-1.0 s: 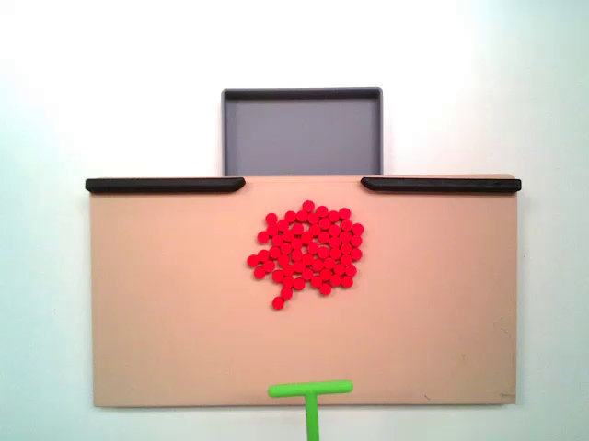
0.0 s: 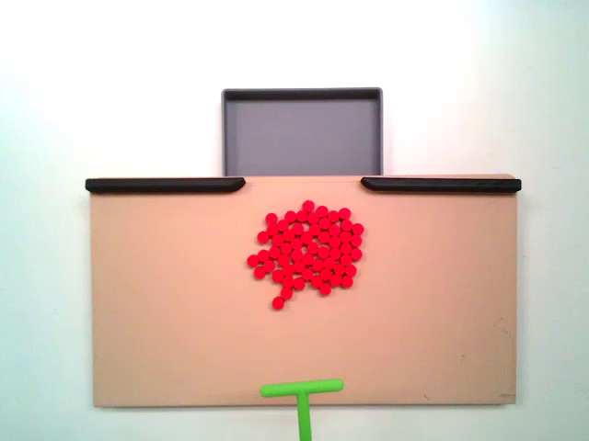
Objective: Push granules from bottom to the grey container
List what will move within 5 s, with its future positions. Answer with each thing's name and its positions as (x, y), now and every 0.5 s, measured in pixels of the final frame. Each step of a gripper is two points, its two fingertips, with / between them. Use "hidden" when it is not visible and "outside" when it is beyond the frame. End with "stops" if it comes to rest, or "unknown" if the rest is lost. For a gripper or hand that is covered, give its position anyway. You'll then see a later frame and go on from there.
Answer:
green T-shaped pusher: (305, 424) (299, 423) (302, 423) (299, 423) (298, 418) (296, 405) (292, 396) (287, 392) (284, 378) (284, 360) (284, 333)
black robot gripper: outside outside outside outside outside (278, 429)/(310, 430) (275, 427)/(307, 428) (271, 423)/(301, 423) (270, 407)/(299, 408) (270, 389)/(299, 390) (269, 362)/(298, 363)

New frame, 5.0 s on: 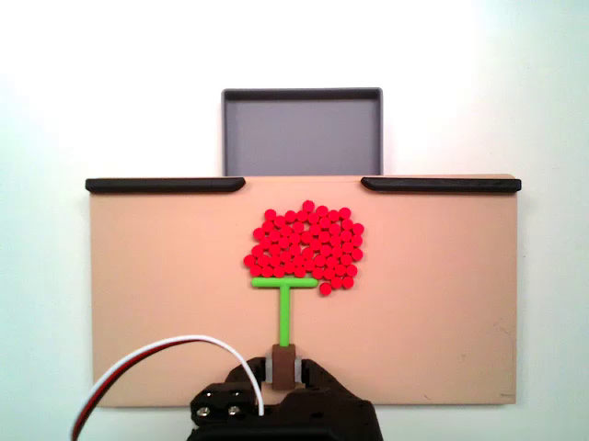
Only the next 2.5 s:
green T-shaped pusher: (284, 333) (284, 324) (276, 309) (286, 368) (301, 409) (300, 415)
black robot gripper: (269, 362)/(298, 363) (268, 352)/(298, 353) (261, 339)/(291, 339) (270, 401)/(303, 402) outside outside

